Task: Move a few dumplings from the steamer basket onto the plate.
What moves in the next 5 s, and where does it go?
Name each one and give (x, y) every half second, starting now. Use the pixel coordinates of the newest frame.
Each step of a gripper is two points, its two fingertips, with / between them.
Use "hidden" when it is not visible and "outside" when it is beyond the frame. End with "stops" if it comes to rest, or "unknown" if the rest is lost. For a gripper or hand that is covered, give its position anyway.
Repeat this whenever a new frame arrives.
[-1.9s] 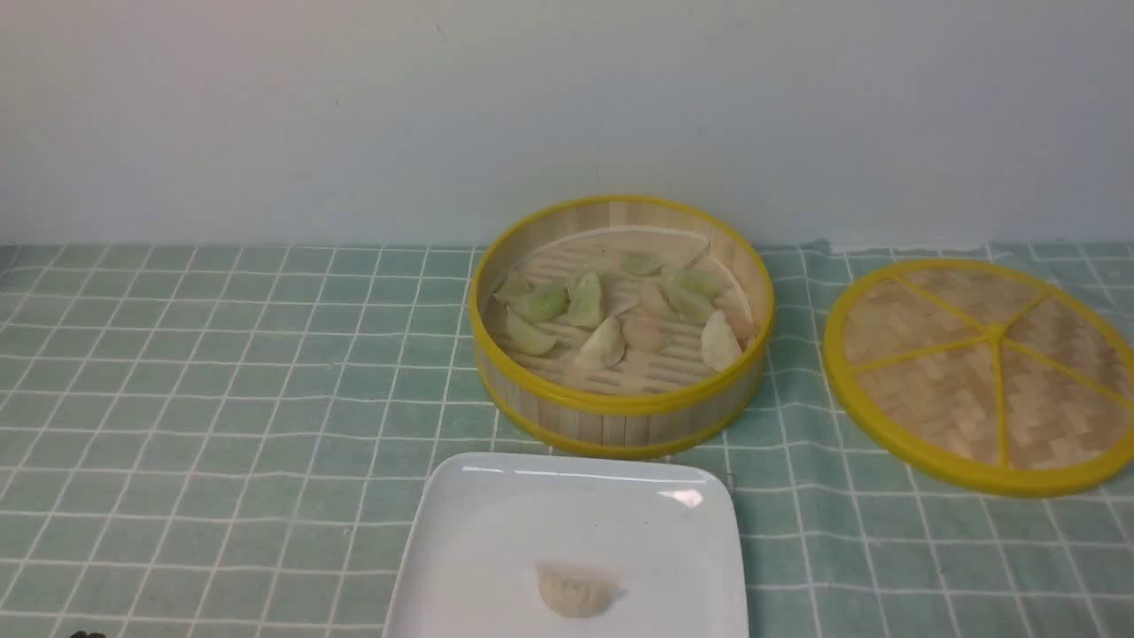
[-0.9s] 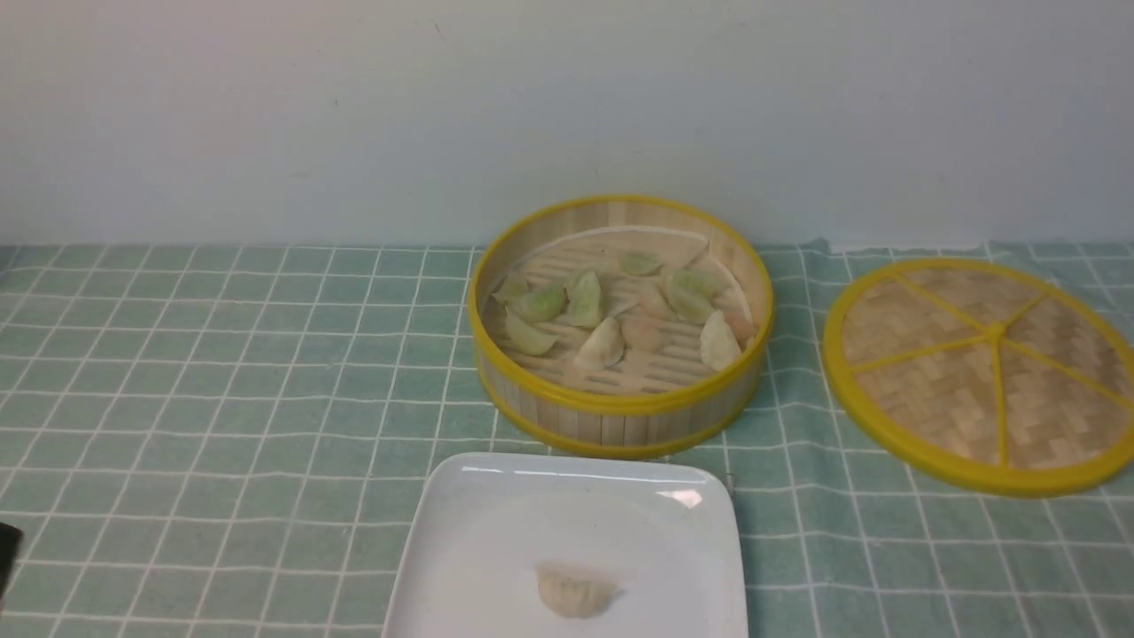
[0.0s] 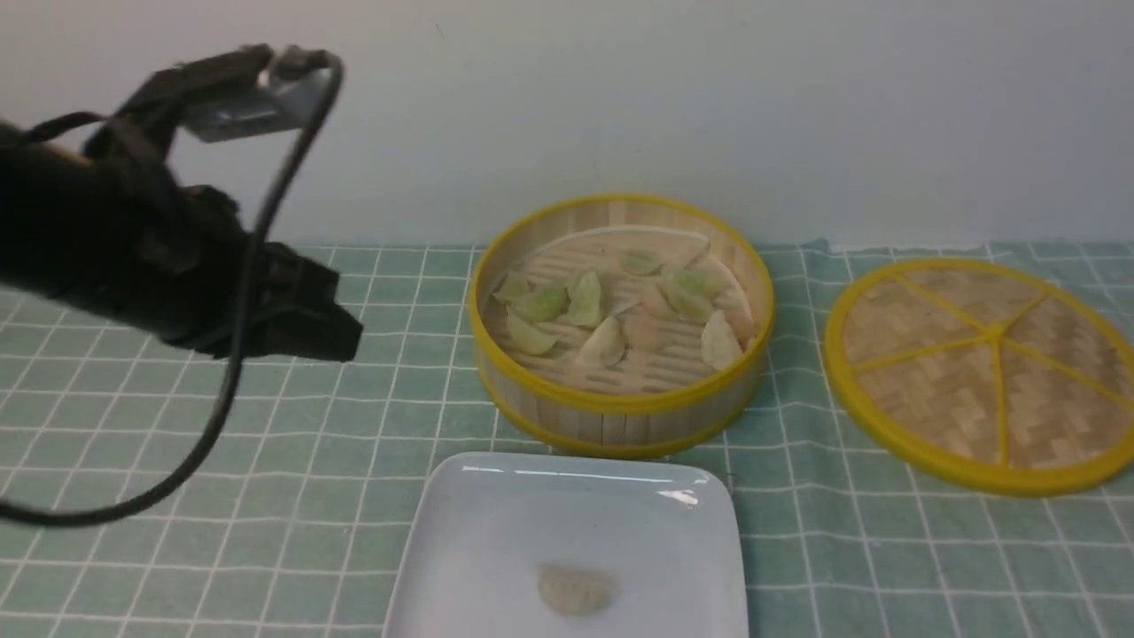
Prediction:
white dumpling: (602, 344) (602, 344) hidden hidden hidden (547, 622) (557, 620) stops
robot's left gripper: (333, 334)/(333, 334) (560, 306)/(560, 306) (569, 324)/(607, 349) (586, 330)/(607, 342) (555, 321)/(582, 335) (446, 606)/(486, 630) (455, 542)/(471, 550) (293, 513)/(293, 513) (237, 508)/(237, 508) (234, 506)/(234, 506) (222, 511)/(222, 511)
robot's right gripper: outside outside outside outside outside (1068, 429)/(1068, 429) (758, 282)/(777, 271) (683, 321)/(728, 298) (706, 333)/(717, 327) (706, 238)/(707, 238) (693, 333)/(714, 320)

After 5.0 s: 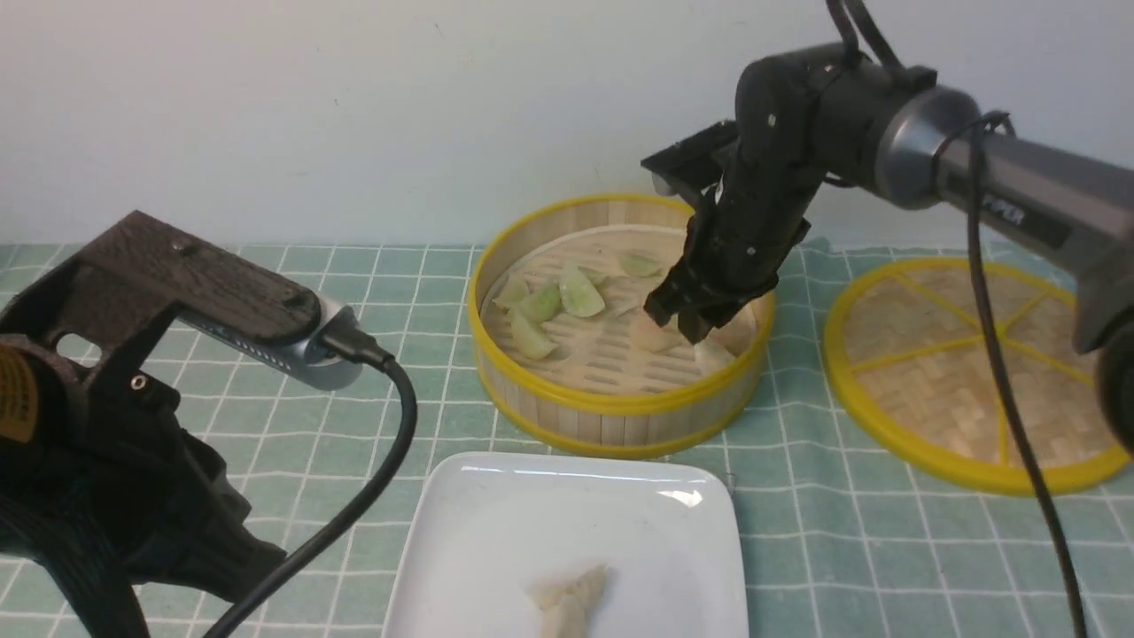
white dumpling: (714, 354) (708, 356) (691, 318) (676, 323) (680, 333) (687, 314) (695, 295) (679, 402) (657, 541) (643, 600) (638, 603)
robot's left gripper: (222, 511)/(222, 511) (201, 496)/(201, 496) (202, 496)/(202, 496) (196, 492)/(196, 492) (191, 496)/(191, 496) (183, 505)/(183, 505) (183, 505)/(183, 505) (195, 489)/(195, 489) (203, 476)/(203, 476) (230, 449)/(230, 449) (265, 413)/(265, 413)
robot's right gripper: (693, 333)/(714, 320) (693, 363)/(721, 346) (674, 316)/(677, 314) (658, 270)/(659, 270) (646, 269)/(659, 263) (656, 330)/(683, 316) (663, 256)/(688, 246) (650, 553)/(675, 532) (630, 544)/(674, 515) outside outside

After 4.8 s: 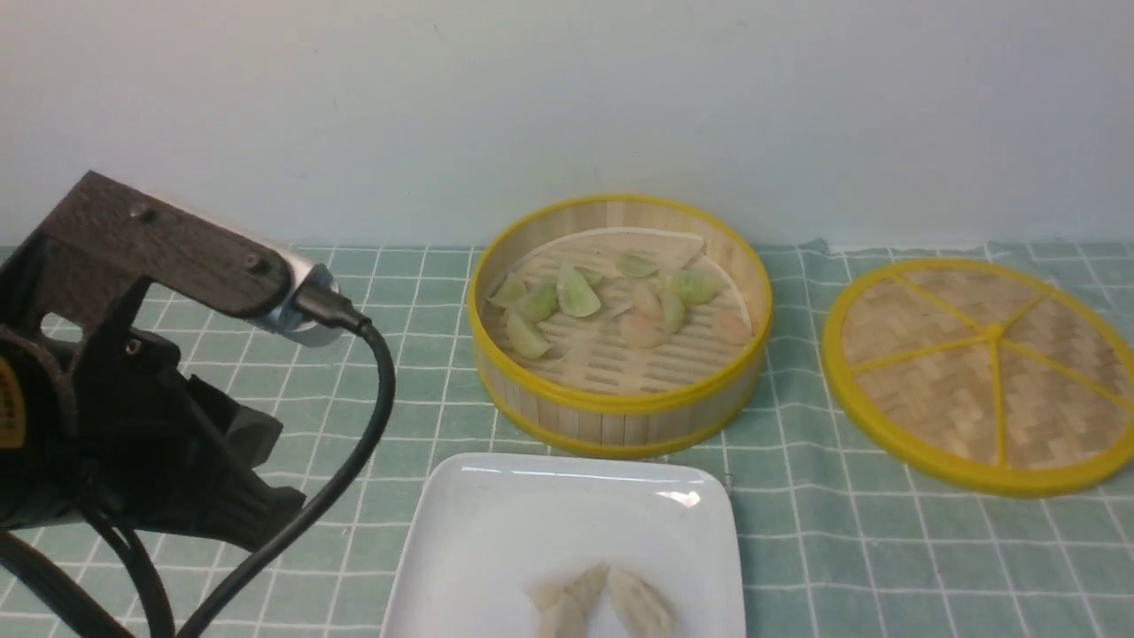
robot's left gripper: (259, 429)/(259, 429) (96, 425)/(96, 425) outside (2, 576)/(2, 576) outside stops

